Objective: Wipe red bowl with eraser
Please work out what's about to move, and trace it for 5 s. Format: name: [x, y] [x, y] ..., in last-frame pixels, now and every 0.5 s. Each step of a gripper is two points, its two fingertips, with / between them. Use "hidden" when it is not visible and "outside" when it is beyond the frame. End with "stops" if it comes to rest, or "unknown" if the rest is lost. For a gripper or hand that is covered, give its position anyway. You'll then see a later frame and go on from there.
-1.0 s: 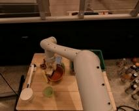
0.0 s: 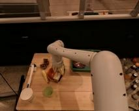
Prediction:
white and black eraser: [58, 77] [58, 71] [53, 70] [52, 73] [56, 73] [55, 73] [54, 72] stops
robot's right gripper: [58, 74]/[57, 74] [58, 69]/[57, 68] [54, 68]/[53, 67] [52, 71]/[51, 71] [57, 71]/[56, 71] [56, 70]/[55, 70] stops

